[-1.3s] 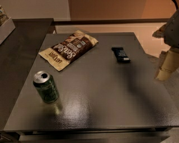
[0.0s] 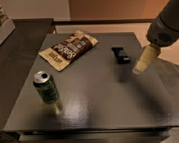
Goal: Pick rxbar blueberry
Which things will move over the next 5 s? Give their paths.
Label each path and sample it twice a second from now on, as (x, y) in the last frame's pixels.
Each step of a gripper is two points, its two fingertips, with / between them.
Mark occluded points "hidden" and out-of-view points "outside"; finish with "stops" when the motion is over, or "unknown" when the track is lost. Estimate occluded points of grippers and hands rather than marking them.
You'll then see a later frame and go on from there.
dark blue RXBAR snack bar: (121, 55) (121, 55) (121, 55) (121, 55) (121, 55) (121, 55) (121, 55) (121, 55) (121, 54) (121, 54) (122, 49)
robot gripper: (136, 72)/(148, 37) (126, 65)/(144, 38) (118, 58)/(140, 40) (112, 56)/(141, 44) (109, 57)/(141, 48) (107, 58)/(138, 52) (108, 60)/(135, 55) (113, 60)/(133, 56) (119, 58)/(129, 56) (119, 58)/(129, 56) (120, 53)/(130, 51)

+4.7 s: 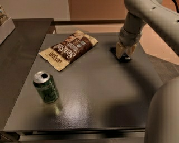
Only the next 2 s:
dark blue RXBAR snack bar: (121, 54) (122, 46) (123, 37) (123, 31) (122, 28)
robot gripper: (119, 58)/(129, 56) (120, 51)/(130, 48) (122, 43)/(131, 41) (122, 38)/(131, 35) (122, 35)/(130, 32)

